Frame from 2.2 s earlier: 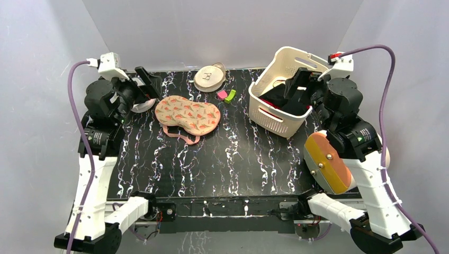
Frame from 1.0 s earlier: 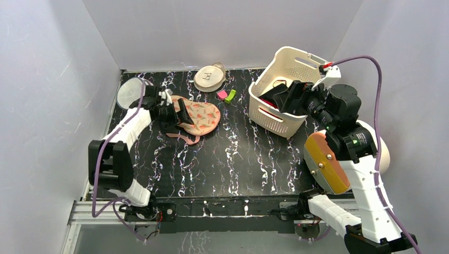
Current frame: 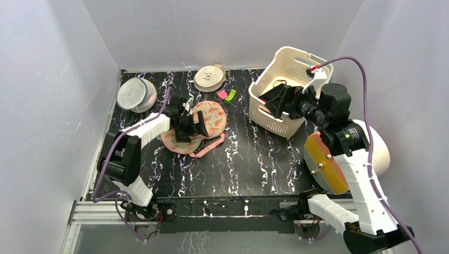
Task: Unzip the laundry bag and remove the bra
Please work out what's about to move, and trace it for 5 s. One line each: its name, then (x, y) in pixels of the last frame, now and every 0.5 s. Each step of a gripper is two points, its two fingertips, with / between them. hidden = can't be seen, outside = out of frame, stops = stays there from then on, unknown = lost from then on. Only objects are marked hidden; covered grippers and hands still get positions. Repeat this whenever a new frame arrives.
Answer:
peach patterned laundry bag: (195, 128) (199, 134) (203, 136) (208, 138) (208, 138) (208, 138) (213, 133) stops
robot's left gripper: (192, 140)/(208, 136) (193, 125)/(210, 123) (194, 155)/(210, 151) (220, 146)/(236, 143) (184, 149)/(203, 146) (197, 159)/(212, 155) (214, 148)/(230, 150) (202, 141)/(209, 159) (208, 151)/(208, 162) (213, 149)/(213, 152) (217, 152)/(217, 152)
robot's right gripper: (266, 103)/(285, 102) (258, 107)/(274, 105) (218, 140)/(234, 134) (242, 126)/(261, 122) (233, 140)/(251, 134) (236, 140)/(254, 133) (237, 140)/(256, 134) (247, 136)/(266, 130) (250, 140)/(269, 135) (241, 148)/(259, 144) (237, 154)/(252, 153)

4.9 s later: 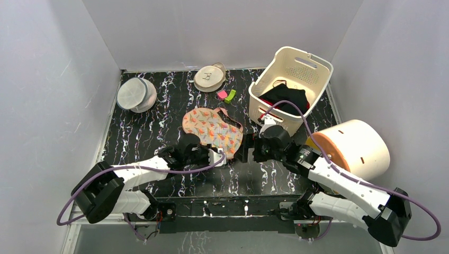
robot's left gripper: (216, 151)/(216, 152) (223, 145)/(223, 145) (223, 146)/(223, 146) (226, 146)/(226, 147) stops
robot's right gripper: (235, 155)/(252, 153) (237, 165)/(245, 163) (234, 157)/(240, 155) (229, 154)/(234, 153) (230, 151)/(234, 150) (230, 150)/(233, 150) (230, 149)/(233, 148) (232, 149)/(233, 149) (232, 150)/(234, 149) (232, 151)/(238, 149) (233, 149)/(233, 149)

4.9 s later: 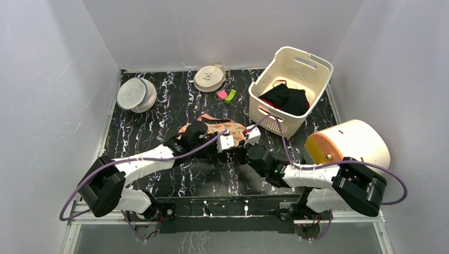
robot's left gripper: (227, 147)/(227, 149) (229, 146)/(231, 158) (228, 149)/(228, 149) (227, 147)/(227, 147) (228, 148)/(229, 160) (227, 150)/(228, 155) (226, 151)/(226, 151) (226, 150)/(226, 150) (226, 147)/(227, 158) (224, 149)/(225, 151) (224, 149)/(224, 149)
robot's right gripper: (235, 148)/(235, 148) (232, 150)/(232, 150) (232, 151)/(232, 151) (248, 142)/(248, 142) (237, 151)/(237, 151) (229, 154)/(229, 154) (230, 153)/(230, 153) (243, 146)/(243, 146) (233, 153)/(233, 153) (228, 155)/(228, 155) (230, 149)/(230, 149)

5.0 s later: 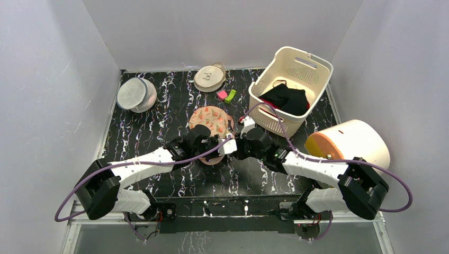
peach patterned laundry bag: (211, 134) (214, 135) (211, 136) (212, 135) (218, 131) (226, 130) (226, 133) (227, 133) (231, 135) (233, 138) (228, 145)
robot's left gripper: (224, 149)/(224, 149) (224, 147)/(224, 151) (226, 145)/(227, 158) (222, 146)/(224, 157) (221, 147)/(221, 147) (221, 148)/(221, 148) (223, 149)/(224, 161) (219, 146)/(219, 146) (221, 142)/(221, 142) (221, 144)/(222, 156) (222, 147)/(223, 156)
robot's right gripper: (229, 150)/(229, 150) (233, 148)/(233, 148) (225, 152)/(225, 152) (225, 152)/(225, 152) (228, 147)/(228, 147) (235, 143)/(235, 143) (227, 148)/(227, 148) (226, 148)/(226, 148) (244, 143)/(244, 143) (236, 152)/(236, 152) (224, 155)/(224, 155)

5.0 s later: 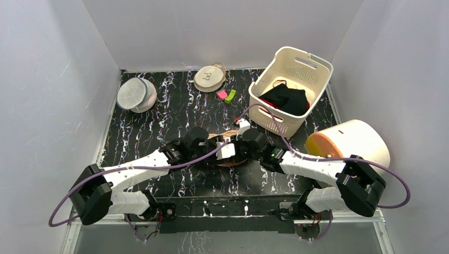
peach patterned laundry bag: (227, 146) (227, 145) (228, 144) (223, 141) (212, 140) (209, 140) (208, 139) (205, 137) (203, 135) stops
robot's left gripper: (223, 147)/(224, 157) (221, 149)/(221, 149) (219, 145)/(219, 145) (217, 143)/(219, 152) (223, 151)/(224, 161) (223, 152)/(223, 152) (217, 144)/(217, 144) (217, 145)/(219, 157) (221, 142)/(224, 158) (220, 147)/(221, 148) (220, 144)/(220, 144)
robot's right gripper: (224, 155)/(224, 155) (225, 153)/(225, 153) (241, 148)/(241, 148) (244, 153)/(244, 153) (228, 155)/(228, 155) (227, 155)/(227, 155) (238, 143)/(238, 143) (232, 152)/(232, 152) (225, 150)/(225, 150) (223, 150)/(223, 150) (227, 148)/(227, 148)

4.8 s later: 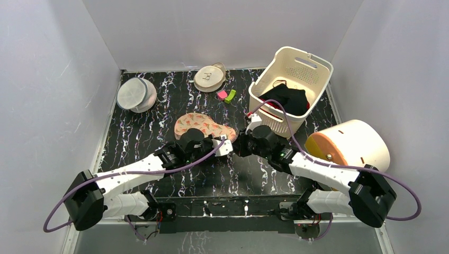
peach patterned laundry bag: (204, 133) (205, 132) (205, 134) (210, 131) (215, 128) (214, 128) (212, 129) (215, 139) (216, 141) (216, 141) (206, 145)
robot's left gripper: (218, 143)/(218, 143) (216, 141)/(217, 143) (220, 145)/(222, 158) (221, 151)/(221, 151) (220, 145)/(220, 145) (217, 146)/(217, 146) (217, 147)/(217, 147) (219, 139)/(222, 160) (178, 107)/(198, 115) (134, 107)/(158, 102) (138, 108)/(162, 104)
robot's right gripper: (230, 146)/(230, 146) (235, 145)/(235, 145) (230, 152)/(230, 152) (230, 151)/(230, 151) (242, 144)/(242, 144) (241, 141)/(241, 141) (240, 141)/(240, 141) (243, 139)/(259, 135) (223, 157)/(241, 148) (205, 150)/(224, 144) (195, 156)/(212, 147)

